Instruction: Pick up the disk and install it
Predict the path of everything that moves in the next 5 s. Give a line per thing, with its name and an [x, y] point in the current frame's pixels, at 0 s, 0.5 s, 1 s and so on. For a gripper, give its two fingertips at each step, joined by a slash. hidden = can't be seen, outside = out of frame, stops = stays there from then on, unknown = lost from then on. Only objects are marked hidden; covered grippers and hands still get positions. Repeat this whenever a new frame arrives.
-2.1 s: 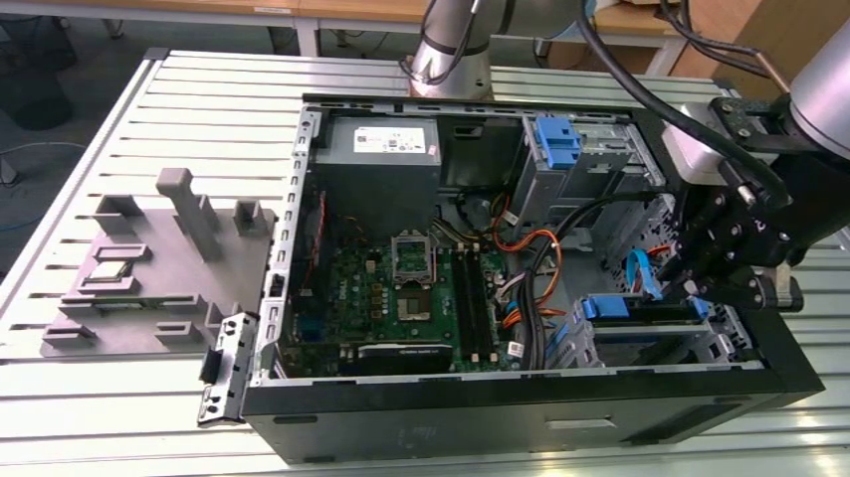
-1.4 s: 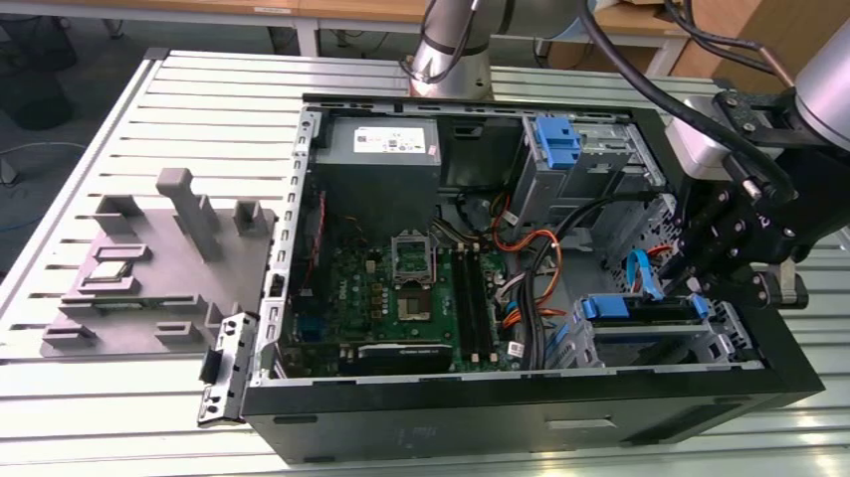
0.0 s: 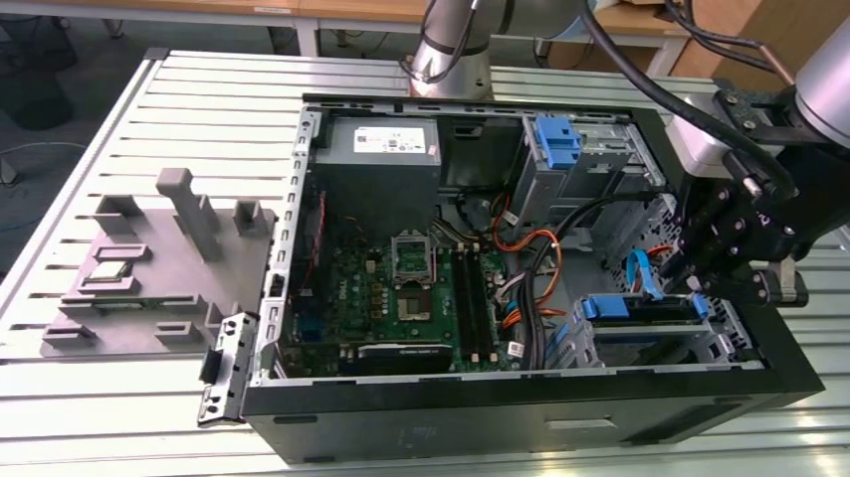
gripper: [675, 278]/[681, 292] [677, 276]/[683, 290] [678, 274]/[684, 288] [675, 268]/[681, 282] [669, 256]/[675, 270] [663, 245]/[669, 258] [664, 240]/[669, 253] [673, 238]/[678, 251] [679, 237]/[684, 249] [679, 236]/[685, 250] [677, 230]/[688, 255]

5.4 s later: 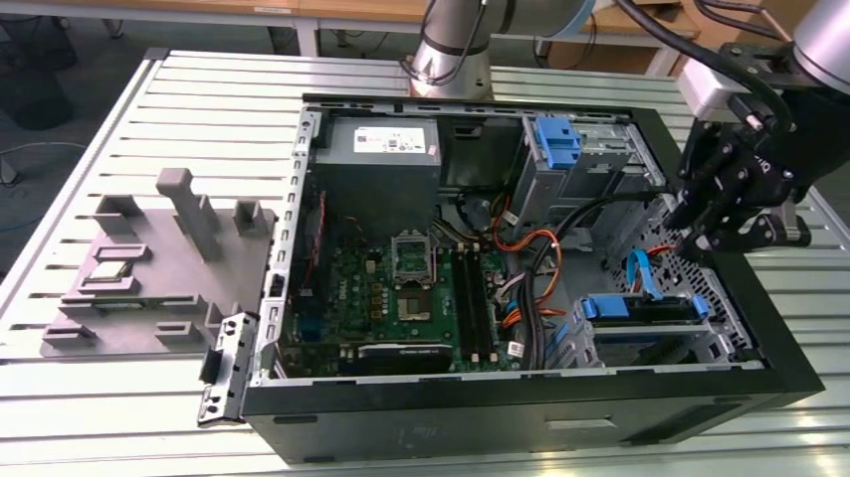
gripper: [680, 229]/[691, 254] [688, 229]/[699, 254] [689, 232]/[701, 256] [692, 232]/[704, 257] [696, 235]/[708, 259] [694, 240]/[706, 264] [694, 242]/[707, 265] [694, 242]/[707, 266] [696, 246]/[705, 262] stops

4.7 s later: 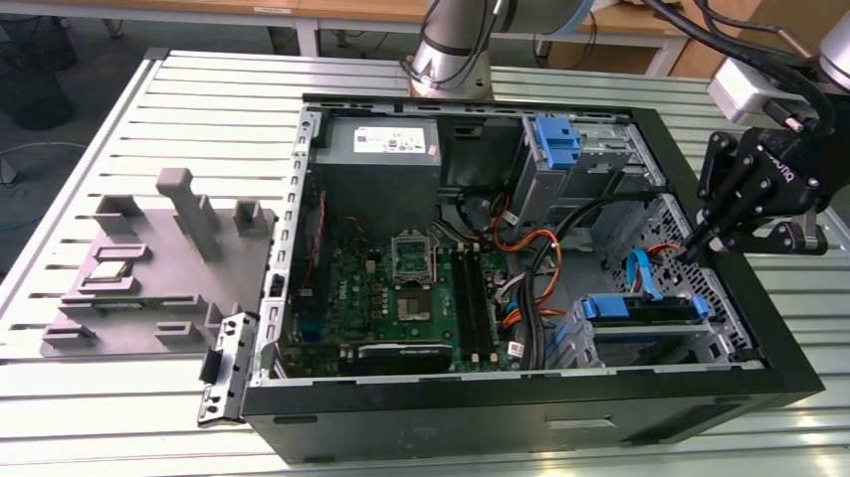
red and orange power cable: [659, 260] [659, 260] [659, 260] [657, 260] [655, 262] [654, 265] [656, 270] [656, 273] stops
gripper: [699, 251]/[702, 257] [699, 251]/[702, 257] [699, 252]/[702, 257] [696, 252]/[698, 257] [690, 254]/[693, 259] [692, 262]/[695, 268] [696, 272]/[699, 278] [696, 279]/[699, 285] [695, 284]/[698, 290] [696, 288]/[699, 294] [694, 290]/[697, 296]

